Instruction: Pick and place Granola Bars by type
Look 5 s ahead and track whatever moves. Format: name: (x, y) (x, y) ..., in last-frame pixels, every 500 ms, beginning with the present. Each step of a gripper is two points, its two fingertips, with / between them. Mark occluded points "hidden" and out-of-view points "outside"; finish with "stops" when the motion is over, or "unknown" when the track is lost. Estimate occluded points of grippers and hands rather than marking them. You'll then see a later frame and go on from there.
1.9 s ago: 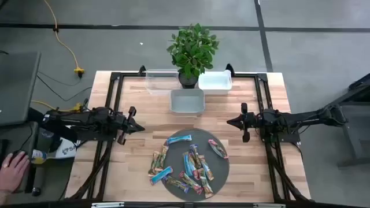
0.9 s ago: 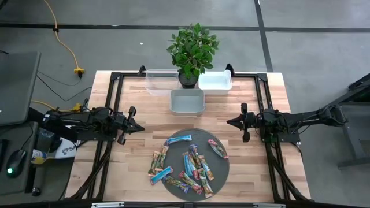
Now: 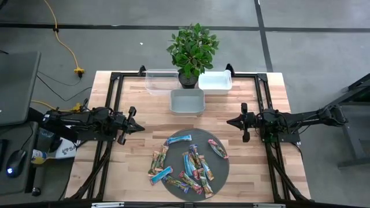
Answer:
robot's right gripper: (227, 122)/(227, 122) (227, 122)/(227, 122) (227, 122)/(227, 122) (227, 121)/(227, 121) (230, 107)/(230, 107) (232, 99)/(232, 99) (229, 114)/(229, 114) (226, 137)/(226, 136) (216, 147)/(219, 142) (205, 141)/(207, 135) (210, 144)/(215, 137)

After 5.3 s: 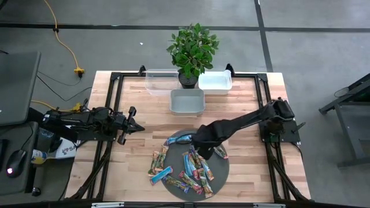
pink granola bar: (218, 148) (218, 148) (218, 148) (218, 148) (218, 148) (218, 148) (218, 149) (216, 148) (213, 147) (217, 130) (221, 112)
robot's right gripper: (211, 147)/(216, 139) (216, 152)/(222, 146) (214, 154)/(221, 147) (214, 154)/(221, 147) (216, 155)/(222, 147) (218, 158)/(222, 151) (219, 157)/(221, 151) (220, 156)/(221, 153) (214, 154)/(215, 152) (196, 140)/(197, 138) (198, 120)/(200, 119)

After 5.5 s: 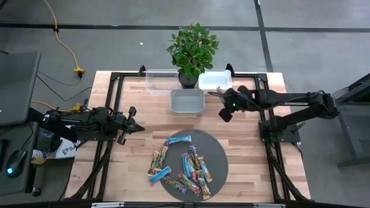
pink granola bar: (224, 95) (222, 85) (219, 83) (218, 83) stops
robot's right gripper: (224, 103)/(226, 101) (228, 87)/(229, 84) (224, 85)/(224, 83) (222, 83)/(221, 80) (222, 84)/(222, 78) (222, 88)/(225, 82) (210, 121)/(212, 116) (212, 148)/(213, 142) (211, 164)/(214, 158) (209, 170)/(214, 162) (201, 172)/(206, 165)

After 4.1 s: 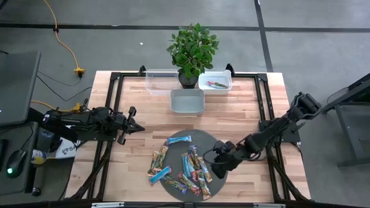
orange granola bar: (205, 169) (205, 169) (205, 169) (205, 169) (203, 170) (201, 170) (198, 165) (195, 145) (193, 118) (192, 104) (192, 103)
robot's right gripper: (211, 166)/(214, 161) (207, 171)/(212, 163) (201, 172)/(206, 165) (201, 168)/(206, 162) (200, 170)/(204, 165) (200, 168)/(202, 166) (196, 165)/(197, 164) (192, 141)/(193, 140) (191, 114)/(192, 113) (190, 101)/(191, 100) (190, 100)/(190, 99)

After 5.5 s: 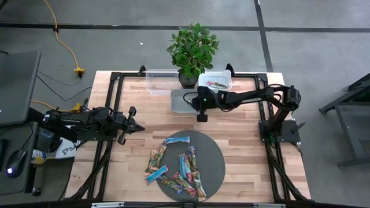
robot's right gripper: (191, 106)/(192, 104) (192, 107)/(192, 103) (186, 102)/(188, 96) (186, 139)/(186, 135) (197, 174)/(196, 170) (207, 187)/(207, 184) (200, 184)/(202, 181) (196, 182)/(200, 179) (195, 183)/(202, 178) (194, 184)/(201, 179) (192, 183)/(199, 179)

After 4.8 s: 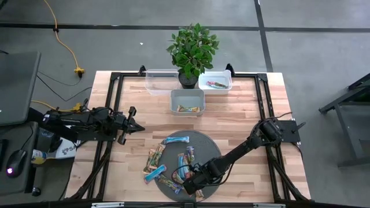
orange granola bar: (197, 186) (197, 184) (200, 184) (195, 180) hidden hidden hidden hidden hidden hidden (186, 102)
robot's right gripper: (192, 184)/(199, 179) (196, 182)/(200, 179) (198, 183)/(200, 181) (193, 180)/(195, 178) (181, 153)/(182, 151) (179, 123)/(180, 121) (186, 96)/(186, 95) (191, 99)/(191, 97) (184, 101)/(183, 100) stops

